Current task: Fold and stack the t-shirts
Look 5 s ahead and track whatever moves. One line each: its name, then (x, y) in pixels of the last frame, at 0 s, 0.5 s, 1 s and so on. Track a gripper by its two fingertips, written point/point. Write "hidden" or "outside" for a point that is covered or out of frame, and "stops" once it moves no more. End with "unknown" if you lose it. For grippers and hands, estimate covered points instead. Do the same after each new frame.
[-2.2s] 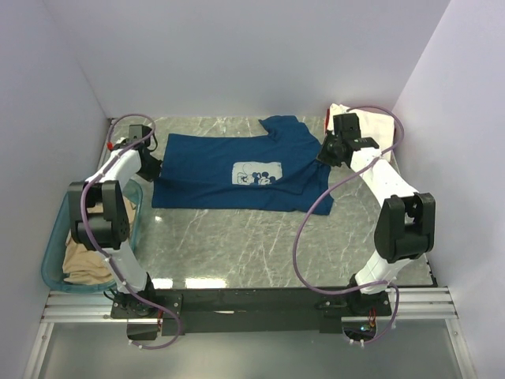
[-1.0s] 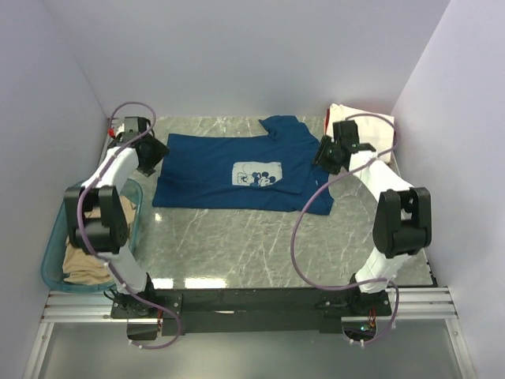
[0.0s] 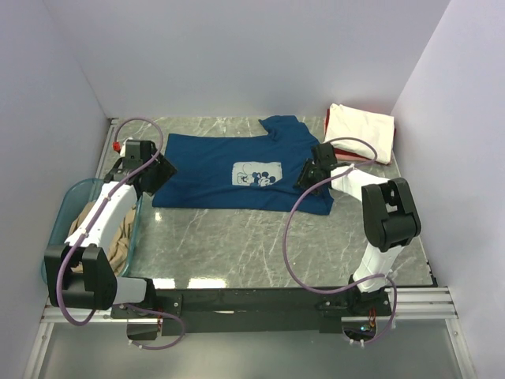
robot's left gripper: (162, 185)/(175, 171) (162, 185)/(175, 171) (162, 185)/(175, 172) (163, 186)/(176, 173) (166, 192)/(179, 179) (167, 209)/(178, 196) (156, 214)/(164, 201) (156, 209)/(164, 198) (157, 205)/(161, 199) (158, 203)/(159, 200) (160, 202)/(160, 202)
robot's right gripper: (294, 187)/(303, 191) (293, 189)/(300, 192) (294, 183)/(294, 183) (285, 165)/(285, 165) (274, 163)/(274, 163) (280, 160)/(291, 163) (304, 203)/(314, 208) (311, 205)/(322, 212) (315, 207)/(325, 216) (318, 207)/(326, 213) (331, 205)/(331, 205)

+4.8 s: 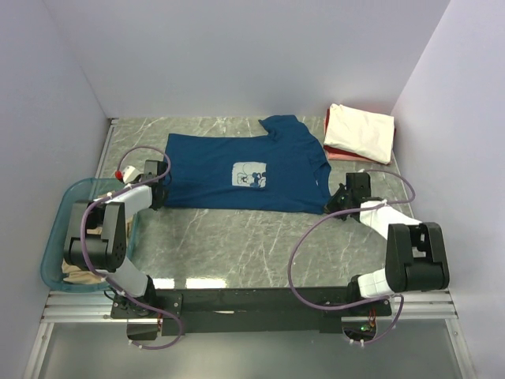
blue t-shirt with Mickey print: (247, 171) (254, 177) (257, 187) (256, 196) stops
robot's left gripper: (159, 200)/(159, 200) (159, 202)/(159, 202) (159, 216)/(159, 216) (156, 232)/(160, 226) (154, 205)/(166, 189) (170, 165)/(179, 156) (171, 163)/(180, 156) (172, 158)/(179, 152) (172, 158)/(176, 155) stops
robot's right gripper: (324, 209)/(324, 209) (337, 208)/(337, 208) (343, 224)/(343, 224) (337, 229)/(345, 238) (330, 210)/(341, 221) (316, 154)/(327, 160) (305, 142)/(316, 146) (302, 142)/(312, 145) (299, 143)/(310, 147) (303, 143)/(314, 148) (308, 145)/(318, 150)

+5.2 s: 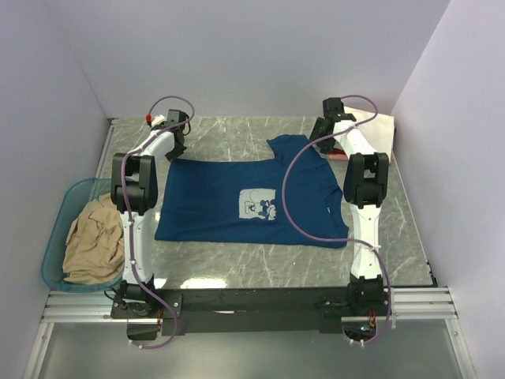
blue t-shirt with Mickey print: (256, 198) (256, 198) (256, 198) (256, 198) (256, 198) (256, 197) (256, 197) (256, 200) (255, 205) (254, 210) (254, 212)
robot's left gripper: (174, 157)/(174, 157) (174, 157)/(174, 157) (174, 157)/(174, 157) (175, 157)/(175, 157) (175, 157)/(175, 157) (173, 157)/(173, 157) (172, 154)/(172, 154) (168, 157)/(168, 157) (164, 177)/(164, 177) (163, 184)/(163, 184) (163, 192)/(163, 192)
robot's right gripper: (311, 145)/(322, 150) (311, 148)/(321, 151) (310, 148)/(318, 150) (314, 151)/(314, 151) (320, 152)/(320, 152) (325, 142)/(325, 142) (327, 146)/(327, 146) (330, 156)/(330, 156) (330, 185)/(330, 185) (332, 192)/(332, 192) (336, 197)/(336, 197)

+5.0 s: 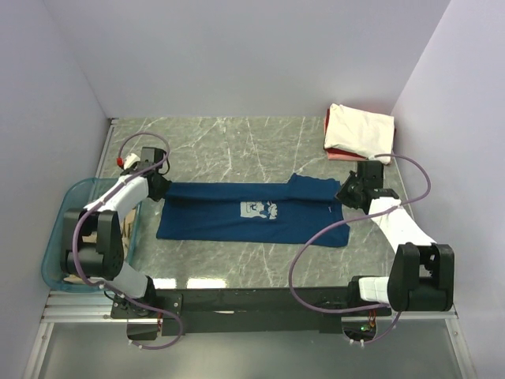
robot's left gripper: (163, 192)/(163, 192) (163, 195)/(163, 195) (157, 208)/(171, 188) (168, 204)/(183, 186) (173, 198)/(190, 182) (174, 198)/(190, 183) (178, 204)/(193, 189) (187, 205)/(202, 191) (192, 208)/(208, 195) (208, 209)/(225, 200) (262, 211)/(277, 210)
robot's right gripper: (336, 197)/(336, 197) (333, 206)/(333, 206) (325, 206)/(336, 214) (304, 171)/(314, 175) (293, 175)/(302, 178) (298, 179)/(298, 179) (297, 183)/(297, 183) (297, 202)/(297, 202) (297, 216)/(297, 216) (293, 208)/(305, 213) (318, 187)/(328, 192)

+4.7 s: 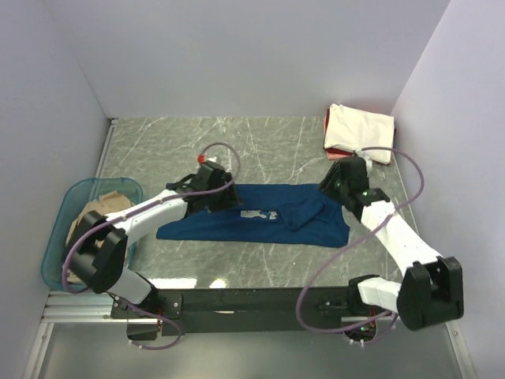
robot's left gripper: (227, 207)/(242, 201) (278, 215)/(293, 216) (289, 222)/(298, 223) (293, 222)/(295, 223) (291, 220)/(292, 220) (281, 210)/(281, 210) (279, 212)/(279, 212) (275, 219)/(281, 219) (270, 212)/(275, 212) (275, 213)/(279, 213) (283, 208)/(285, 208)
robot's right gripper: (318, 186)/(330, 193) (315, 192)/(325, 196) (313, 190)/(322, 194) (313, 194)/(320, 197) (318, 196)/(318, 196) (321, 202)/(321, 202) (319, 223)/(319, 223) (317, 224)/(324, 228) (311, 219)/(314, 221) (311, 235)/(313, 236) (310, 218)/(312, 219)

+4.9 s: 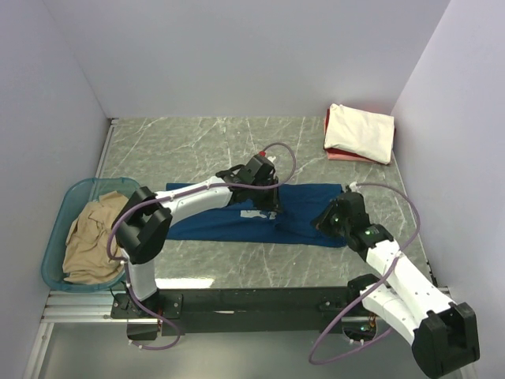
blue t-shirt with Mickey print: (254, 214) (254, 214) (254, 214) (254, 214) (254, 214) (254, 214) (246, 222) (240, 229) (240, 228) (242, 228) (247, 226)
robot's left gripper: (280, 210)/(282, 210) (286, 220)/(286, 220) (281, 229)/(281, 229) (264, 209)/(268, 208) (220, 229)/(228, 228) (218, 229)/(226, 228) (233, 245)/(240, 244) (254, 254)/(261, 253) (241, 248)/(249, 247) (220, 272)/(224, 272) (242, 282)/(243, 281)
robot's right gripper: (311, 223)/(313, 224) (308, 224)/(310, 225) (308, 234)/(309, 235) (306, 210)/(316, 216) (296, 210)/(307, 215) (292, 204)/(303, 208) (276, 192)/(287, 194) (246, 178)/(257, 178) (256, 164)/(268, 165) (271, 187)/(280, 188) (270, 182)/(278, 182)

